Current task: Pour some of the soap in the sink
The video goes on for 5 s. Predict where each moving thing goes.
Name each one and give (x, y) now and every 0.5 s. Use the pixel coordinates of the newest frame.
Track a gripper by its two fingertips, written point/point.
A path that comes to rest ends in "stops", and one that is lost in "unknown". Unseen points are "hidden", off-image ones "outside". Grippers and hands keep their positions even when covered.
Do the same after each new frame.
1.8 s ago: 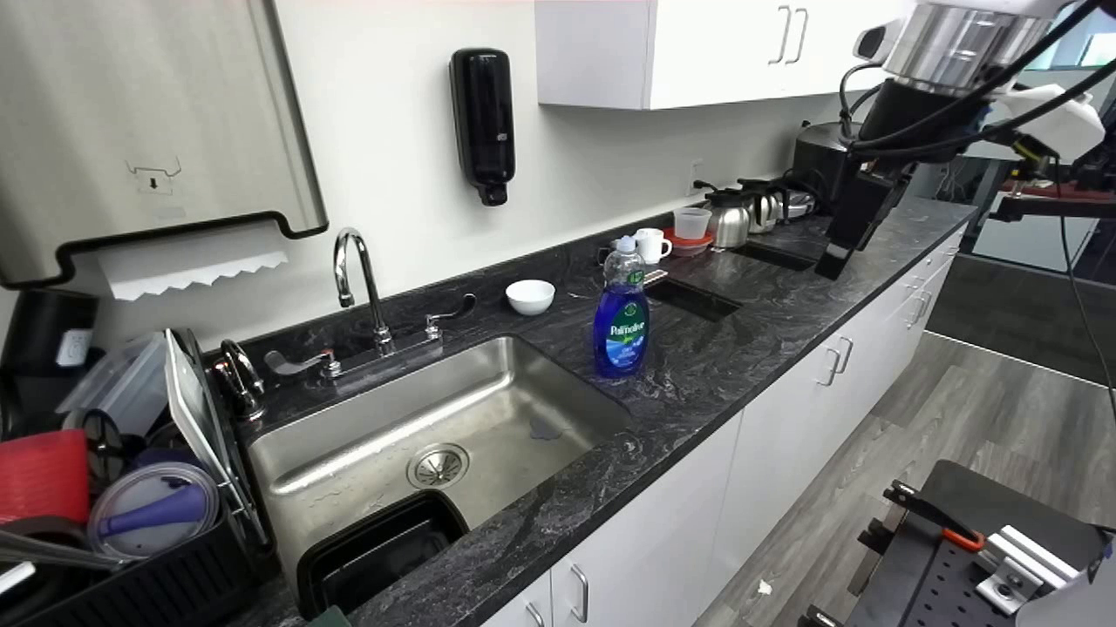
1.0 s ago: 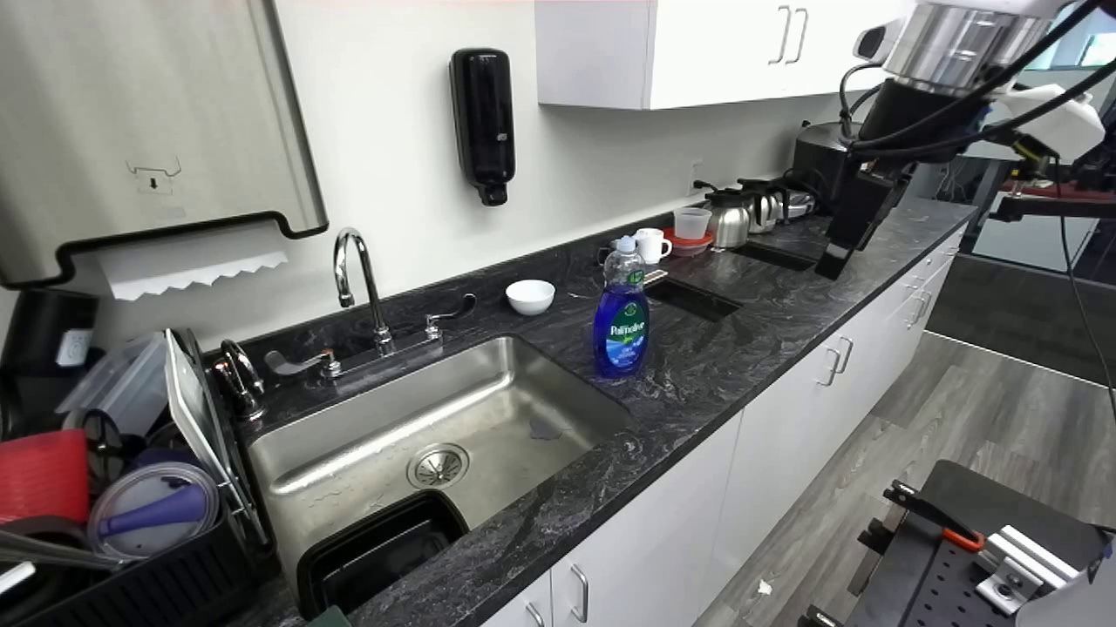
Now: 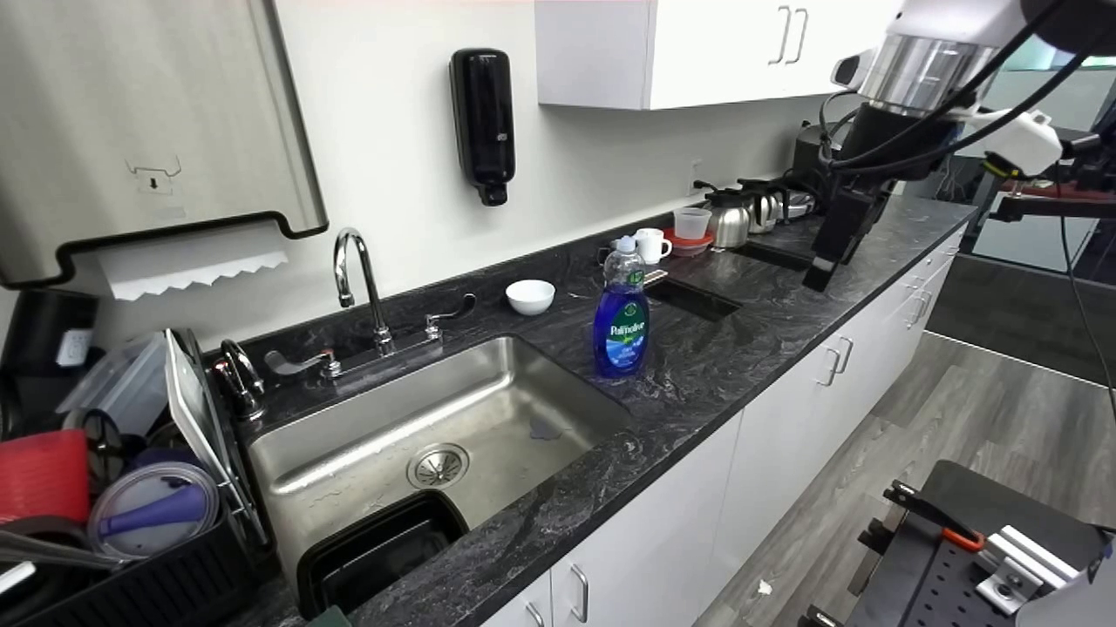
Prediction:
gripper: (835, 264)/(812, 289) (793, 282)/(773, 304) (769, 287)/(760, 301) (760, 277)/(751, 285) (735, 272)/(732, 272) (737, 275)/(746, 271) (739, 276)/(743, 268) (737, 274)/(744, 269) (713, 288)/(728, 289) (697, 288)/(718, 293) (691, 284)/(717, 293)

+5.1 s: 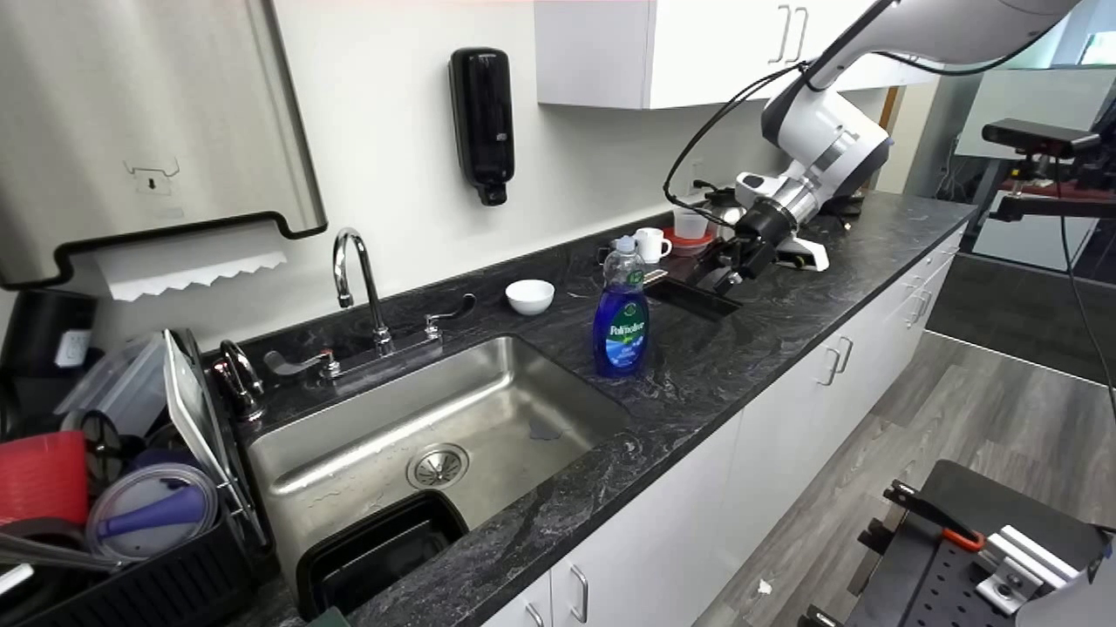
gripper: (690, 285)/(716, 293) (670, 287)/(696, 297) (660, 285)/(686, 296) (660, 284)/(687, 295) (660, 284)/(687, 295) (673, 286)/(701, 301) (670, 304)/(698, 326) (639, 280)/(664, 305) (644, 302)/(667, 325) (643, 305)/(663, 326) (629, 305)/(650, 325)

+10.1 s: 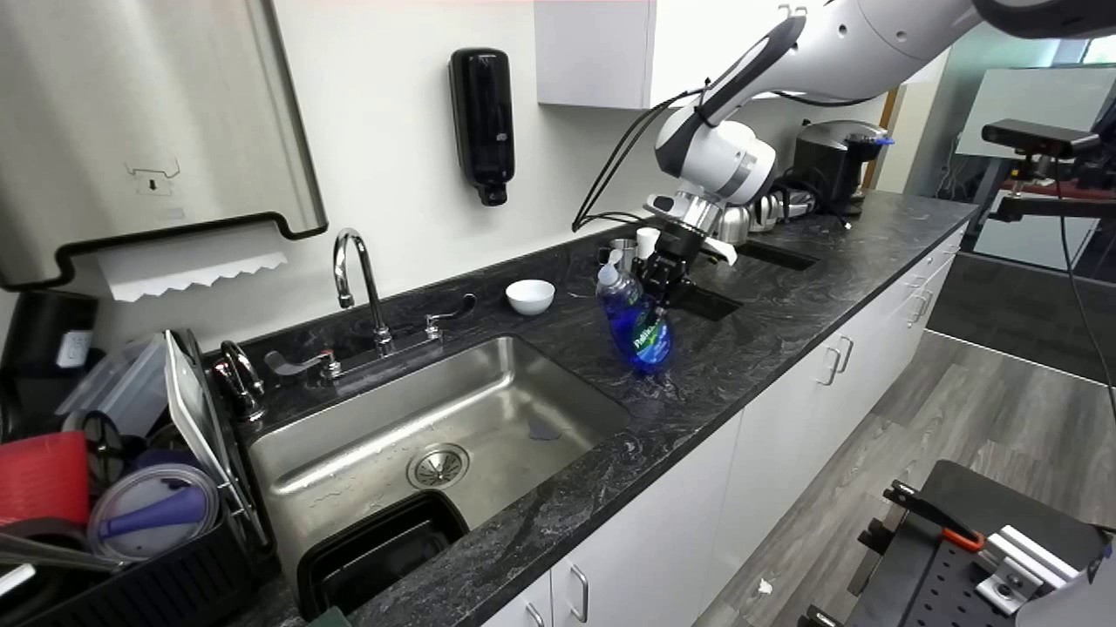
blue dish soap bottle: (636, 322) (638, 326) (641, 332) (653, 355) stops
gripper: (634, 318)/(648, 326) (632, 320)/(646, 327) (641, 327)/(656, 334) (651, 346)/(666, 352) (651, 346)/(666, 352) (651, 346)/(666, 352) (651, 346)/(666, 352) (651, 346)/(666, 352) (649, 346)/(668, 354) (640, 349)/(676, 363) (634, 352)/(671, 365)

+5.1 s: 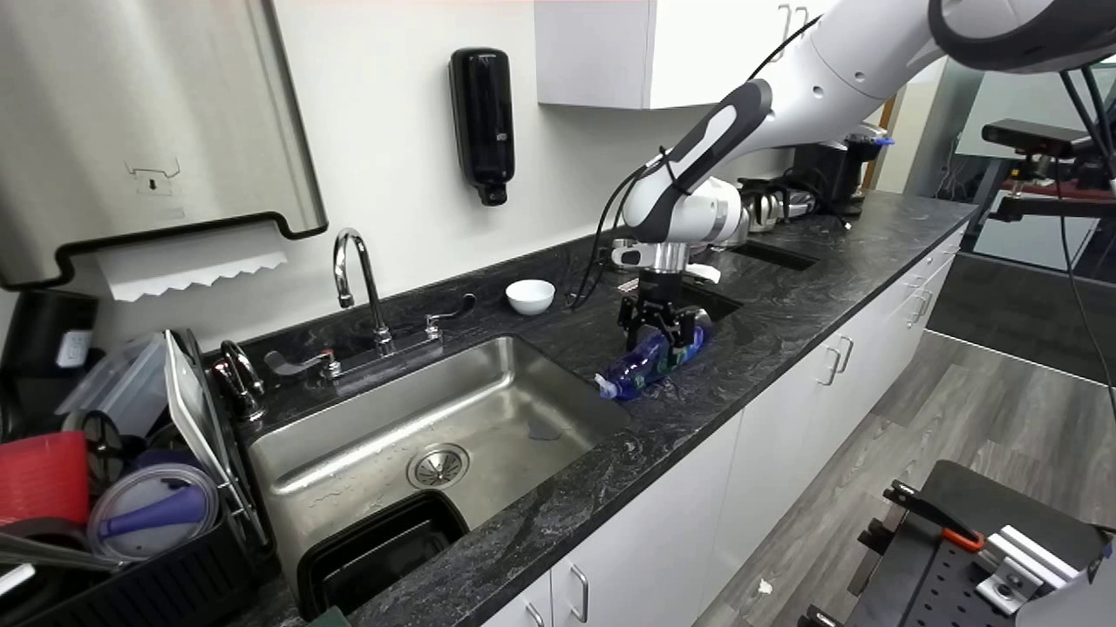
blue dish soap bottle: (657, 357) (657, 357) (657, 357) (657, 357) (657, 356) (656, 353) (654, 349) (650, 342) (647, 337) (645, 330) (645, 324)
gripper: (633, 352)/(670, 366) (629, 354)/(666, 368) (626, 357)/(664, 371) (618, 368)/(657, 381) (616, 370)/(654, 383) (620, 376)/(646, 385) (618, 368)/(642, 377) (615, 345)/(637, 355) (612, 338)/(634, 349) (611, 326)/(632, 338) (610, 311)/(631, 323)

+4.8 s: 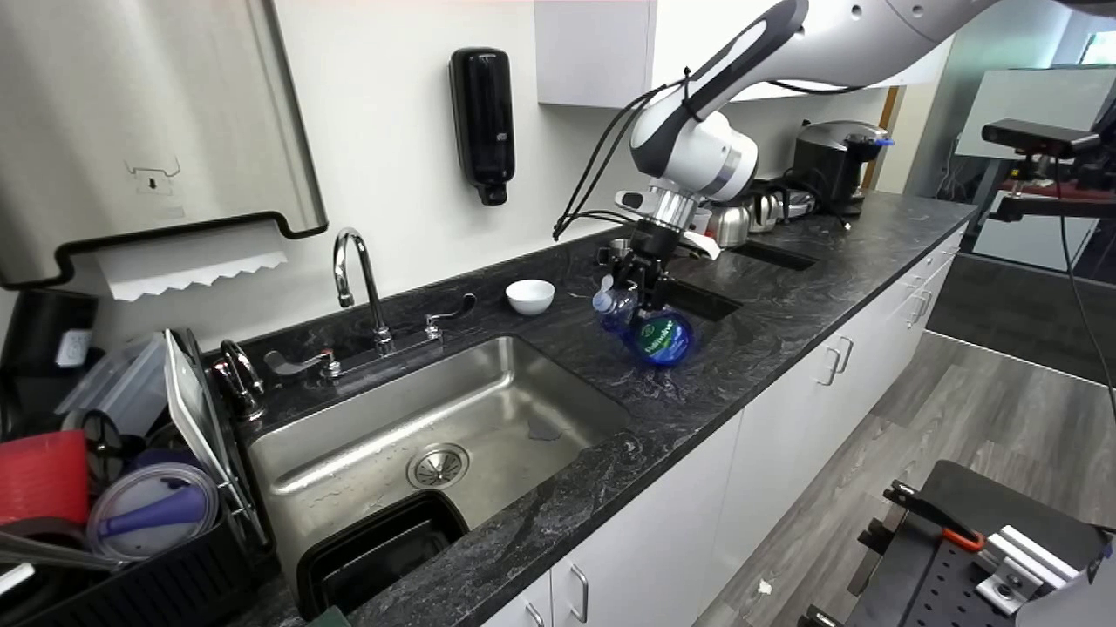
blue dish soap bottle: (645, 326) (645, 321) (654, 317) (663, 313) (670, 313) stops
gripper: (610, 317)/(631, 329) (610, 306)/(632, 319) (624, 294)/(645, 307) (637, 287)/(657, 300) (649, 282)/(668, 295) (659, 279)/(677, 292) stops

